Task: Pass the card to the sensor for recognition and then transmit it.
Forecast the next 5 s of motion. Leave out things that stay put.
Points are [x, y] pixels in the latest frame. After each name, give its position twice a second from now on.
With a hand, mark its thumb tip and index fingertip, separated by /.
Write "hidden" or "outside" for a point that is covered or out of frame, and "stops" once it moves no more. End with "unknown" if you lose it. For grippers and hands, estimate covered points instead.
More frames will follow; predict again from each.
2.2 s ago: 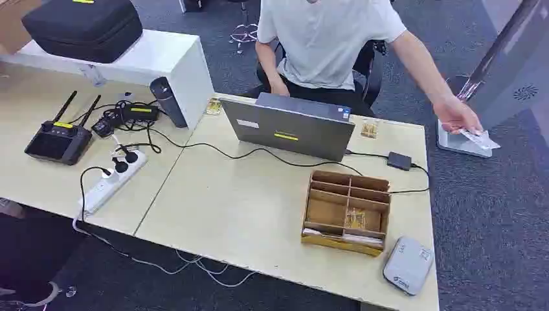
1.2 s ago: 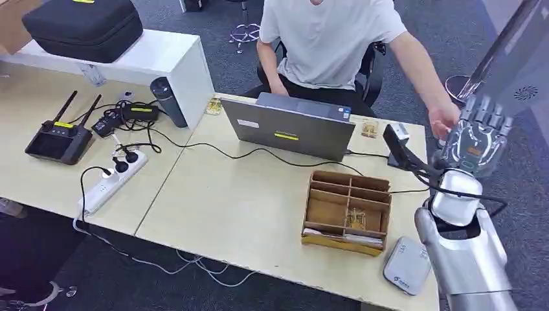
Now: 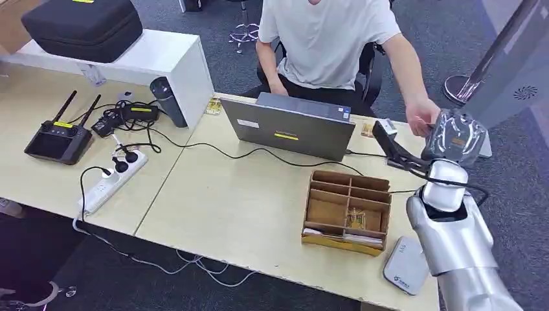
white card: [444, 131] [452, 127] [451, 126] [451, 149] [455, 209] [448, 256] [406, 259] [409, 263] [433, 261] [443, 205] [446, 140]
grey card reader: [408, 265] [408, 265] [408, 265] [408, 265] [408, 265] [408, 265] [408, 265] [410, 263] [415, 259] stops
robot hand: [431, 127]/[445, 113] [436, 127]/[452, 112] [436, 127]/[451, 114] [438, 151]/[452, 139] [445, 212]/[460, 200] [439, 260]/[454, 249] [397, 263]/[408, 250] [400, 268]/[410, 255] [426, 268]/[438, 255] [432, 210]/[450, 199] [436, 145]/[457, 132]
human hand on the right: [437, 123]/[428, 131] [391, 100]/[385, 110] [312, 87]/[308, 94] [314, 95]/[310, 102] [310, 93]/[306, 100] [307, 92]/[302, 99] [308, 92]/[304, 99] [308, 92]/[304, 99] [317, 82]/[312, 88] [391, 121]/[385, 133] [441, 130]/[431, 142]
human hand on the left: [287, 92]/[283, 99] [290, 92]/[286, 99] [297, 93]/[292, 99] [301, 93]/[295, 99] [301, 93]/[296, 99] [302, 93]/[296, 99] [303, 94]/[297, 99] [303, 94]/[297, 99] [304, 95]/[296, 99] [301, 97]/[293, 100] [298, 96]/[292, 101]

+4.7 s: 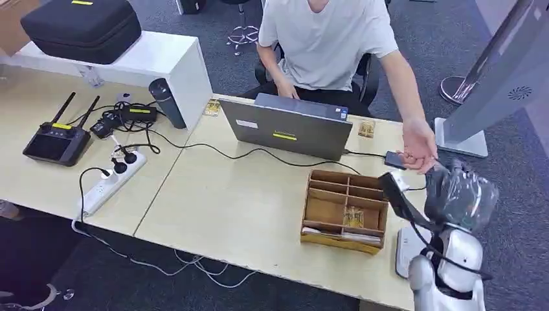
white card: [446, 168] [446, 121] [403, 128] [392, 133] stops
robot hand: [433, 172]/[456, 162] [437, 127]/[457, 112] [385, 152]/[413, 110] [368, 195]/[398, 145] [372, 210]/[403, 160] [364, 230]/[385, 182] [345, 241]/[361, 190] [332, 239]/[348, 185] [320, 248]/[331, 193] [323, 250]/[330, 197] [323, 252]/[331, 200]
human hand on the right: [435, 155]/[427, 170] [445, 114]/[434, 123] [402, 118]/[404, 126] [387, 123]/[394, 134] [386, 121]/[393, 135] [384, 116]/[391, 126] [316, 89]/[310, 96] [321, 95]/[316, 102] [318, 95]/[313, 101] stops
human hand on the left: [298, 96]/[292, 101] [298, 95]/[292, 101] [300, 95]/[293, 100] [300, 95]/[293, 100] [301, 95]/[294, 100] [299, 95]/[293, 100] [301, 95]/[295, 100] [310, 96]/[303, 101] stops

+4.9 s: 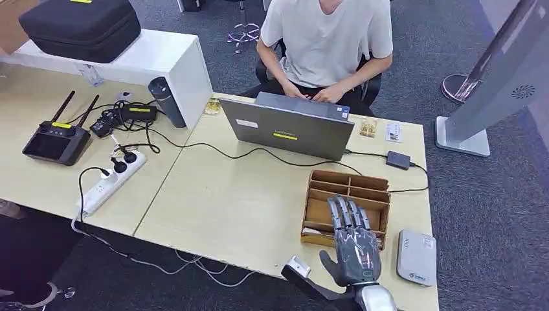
brown desk organizer: [346, 212] [346, 212] [346, 212] [346, 212] [346, 212] [346, 212] [346, 213] [347, 214] [351, 212] [356, 210] [361, 208]
small gold packet: hidden hidden hidden hidden [355, 218] [355, 218] [355, 219] [355, 220] [359, 185] [363, 151] [367, 116]
robot hand: [323, 252]/[330, 199] [324, 255]/[334, 203] [327, 258]/[337, 207] [325, 261]/[336, 212] [324, 265]/[335, 215] [323, 265]/[334, 215] [324, 255]/[334, 216] [330, 234]/[339, 223] [344, 197]/[353, 184] [358, 160]/[368, 146] [372, 123]/[383, 107]
human hand on the right: [317, 94]/[311, 101] [317, 94]/[311, 101] [319, 95]/[314, 101] [319, 95]/[314, 101] [318, 94]/[313, 101] [317, 93]/[312, 100] [317, 93]/[312, 100] [317, 93]/[312, 100] [335, 102]/[335, 110] [354, 111]/[357, 120] [373, 119]/[380, 131]

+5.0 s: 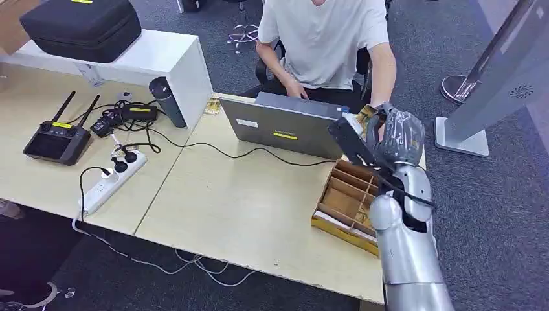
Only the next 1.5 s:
small gold packet: [367, 116] [375, 122] [383, 127] [391, 133]
robot hand: [372, 123]/[383, 107] [405, 129]/[424, 107] [437, 134]/[465, 107] [470, 140]/[506, 107]
human hand on the right: [373, 119]/[380, 131] [378, 122]/[385, 131] [383, 124]/[390, 132] [389, 126]/[395, 132]

